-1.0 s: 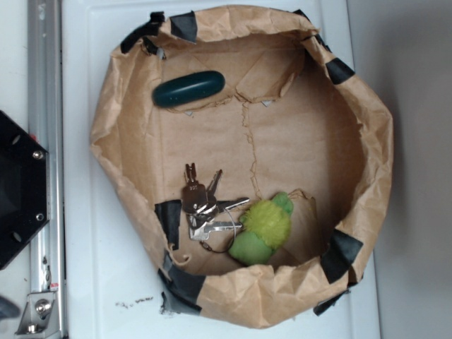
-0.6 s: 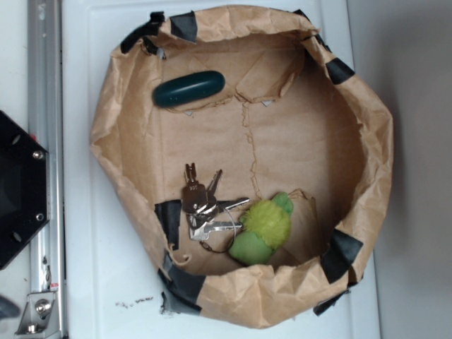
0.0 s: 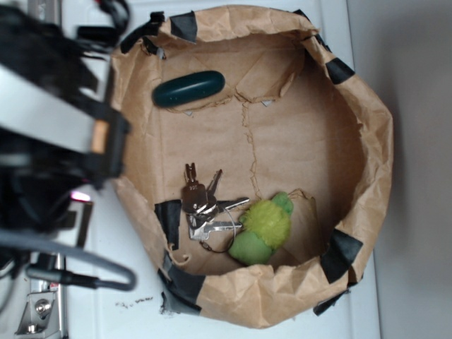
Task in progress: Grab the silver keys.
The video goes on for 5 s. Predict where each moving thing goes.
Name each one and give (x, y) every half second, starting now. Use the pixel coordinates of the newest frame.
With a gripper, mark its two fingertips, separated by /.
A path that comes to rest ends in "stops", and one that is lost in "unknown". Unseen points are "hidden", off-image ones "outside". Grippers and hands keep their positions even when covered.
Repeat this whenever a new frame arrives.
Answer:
bunch of silver keys: (208, 209) (208, 209) (208, 209) (208, 209) (208, 209) (208, 209) (208, 209) (209, 210) (209, 212) (209, 190) (208, 177)
black robot gripper: (46, 124)/(95, 152) (165, 127)/(217, 155) (191, 127)/(243, 155) (254, 130)/(302, 159) (243, 144)/(287, 175) (214, 158)/(256, 189) (219, 180)/(263, 203) (218, 191)/(260, 216) (220, 202)/(233, 211) (219, 180)/(233, 190) (219, 167)/(232, 177)

